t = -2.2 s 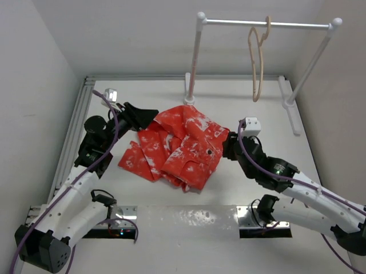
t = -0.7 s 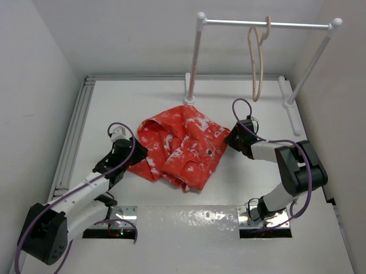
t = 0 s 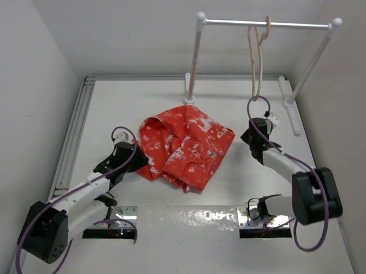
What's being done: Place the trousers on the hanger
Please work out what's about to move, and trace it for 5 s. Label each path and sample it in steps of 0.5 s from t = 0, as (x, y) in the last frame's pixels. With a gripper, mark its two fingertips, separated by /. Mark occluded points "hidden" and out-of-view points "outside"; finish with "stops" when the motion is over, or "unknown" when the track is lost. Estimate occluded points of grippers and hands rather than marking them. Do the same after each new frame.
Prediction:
red and white trousers: (182, 147) (182, 147) (183, 146) (183, 146) (193, 142) (209, 141) (209, 151) (221, 153) stops
robot's left gripper: (138, 163)/(147, 159) (139, 168)/(148, 165) (147, 166)/(156, 164) (148, 160)/(150, 159) (141, 133)/(142, 132) (95, 115)/(96, 114) (108, 122)/(110, 121) (119, 120)/(135, 112) (111, 149)/(120, 141) (112, 144)/(118, 137) (112, 143)/(119, 135)
robot's right gripper: (246, 134)/(246, 134) (243, 136)/(251, 141) (223, 153)/(232, 156) (225, 150)/(225, 150) (238, 132)/(238, 132) (279, 127)/(280, 127) (277, 132)/(277, 132) (282, 119)/(296, 132) (241, 127)/(241, 127) (233, 138)/(233, 139) (233, 139)/(233, 139)

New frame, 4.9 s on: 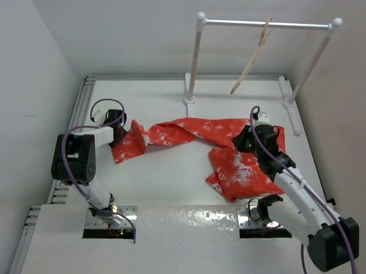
red and white trousers: (221, 152) (221, 152) (220, 152) (218, 151) (215, 149) (212, 148) stops
robot's left gripper: (113, 143)/(119, 136) (106, 143)/(114, 136) (106, 142)/(112, 137) (112, 127)/(113, 126) (85, 117)/(86, 116) (103, 102)/(107, 98) (170, 143)/(172, 143) (116, 102)/(122, 96) (96, 114)/(102, 110) (92, 120)/(97, 116) (92, 119)/(98, 114)
robot's right gripper: (233, 139)/(233, 139) (232, 139)/(233, 139) (232, 139)/(233, 139) (232, 139)/(233, 139) (232, 139)/(232, 139) (233, 140)/(234, 141) (235, 142)/(235, 142) (231, 144)/(231, 144) (228, 144)/(228, 144) (226, 145)/(226, 145) (225, 146)/(225, 146)

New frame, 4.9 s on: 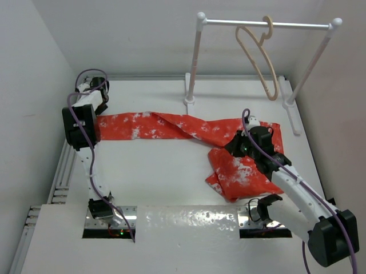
red and white trousers: (210, 147) (210, 147) (213, 144) (215, 146) (212, 148) (212, 147) (212, 146) (212, 146) (219, 142) (220, 149) (218, 153)
robot's left gripper: (91, 119)/(98, 114) (94, 117)/(95, 116) (102, 103)/(103, 102) (83, 87)/(84, 86) (88, 107)/(88, 106) (87, 104)/(87, 103) (86, 102)/(86, 100) (84, 101)/(85, 100) (86, 86)/(87, 85) (94, 104)/(94, 103) (79, 126)/(80, 125)
robot's right gripper: (225, 146)/(225, 146) (226, 146)/(226, 146) (226, 146)/(227, 146) (227, 145)/(227, 145) (203, 145)/(204, 145) (156, 111)/(164, 105) (155, 119)/(161, 113) (160, 115)/(160, 114) (170, 90)/(171, 89) (171, 136)/(171, 136) (163, 153)/(164, 153)

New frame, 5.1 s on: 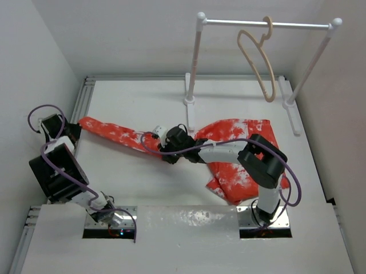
red and white trousers: (217, 153) (209, 155) (209, 155) (209, 155) (208, 153) (207, 148) stops
robot's left gripper: (79, 128)/(79, 126) (68, 128)/(71, 116) (103, 120)/(113, 111) (91, 135)/(100, 126) (96, 133)/(101, 129) (100, 120)/(101, 119) (115, 100)/(122, 94) (192, 129)/(194, 129) (202, 179)/(213, 183) (217, 181)/(226, 185) (220, 185)/(222, 186)
robot's right gripper: (163, 158)/(164, 158) (164, 175)/(172, 165) (220, 130)/(220, 130) (267, 138)/(275, 147) (269, 126)/(277, 136) (270, 133)/(271, 134) (257, 122)/(258, 123) (254, 139)/(255, 139) (251, 145)/(254, 146) (245, 155)/(254, 159) (241, 159)/(246, 161)

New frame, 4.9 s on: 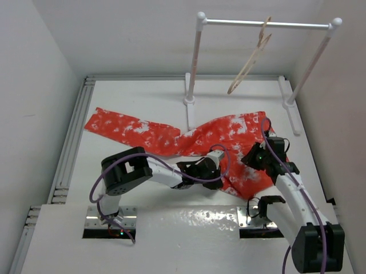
red and white trousers: (206, 146) (201, 149) (196, 150) (196, 150) (200, 149) (198, 149) (195, 151) stops
robot's left gripper: (221, 185)/(222, 186) (210, 172)/(211, 172) (192, 177)/(193, 177) (194, 175)/(195, 176) (173, 170)/(175, 170) (139, 132)/(141, 132) (149, 148)/(157, 150) (154, 134)/(170, 135) (110, 158)/(124, 144) (104, 172)/(111, 154) (121, 177)/(126, 162)
robot's right gripper: (242, 160)/(245, 161) (250, 156)/(262, 163) (252, 157)/(264, 166) (257, 161)/(258, 161) (280, 146)/(281, 147) (285, 146)/(286, 147) (286, 147)/(287, 148) (283, 140)/(288, 146) (260, 130)/(262, 131) (234, 136)/(236, 137) (230, 139)/(232, 139)

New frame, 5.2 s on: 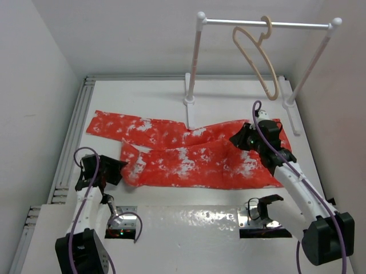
red and white trousers: (194, 152) (190, 151) (188, 150) (188, 151) (188, 151) (188, 151) (188, 151) (190, 149) (191, 144) stops
robot's left gripper: (124, 175)/(127, 164) (99, 138)/(100, 137) (81, 160)/(89, 148) (81, 160)/(88, 147) (75, 168)/(78, 157) (83, 162)/(83, 159) (88, 146)/(88, 144) (92, 138)/(92, 136) (91, 130)/(91, 129) (94, 129)/(94, 128) (95, 130)/(95, 128)
robot's right gripper: (230, 138)/(232, 139) (228, 139)/(230, 139) (229, 140)/(232, 140) (233, 139)/(233, 139) (232, 139)/(233, 139) (236, 141)/(242, 143) (272, 149)/(272, 149) (278, 151)/(288, 164) (275, 137)/(285, 148) (279, 172)/(285, 181) (279, 168)/(283, 177)

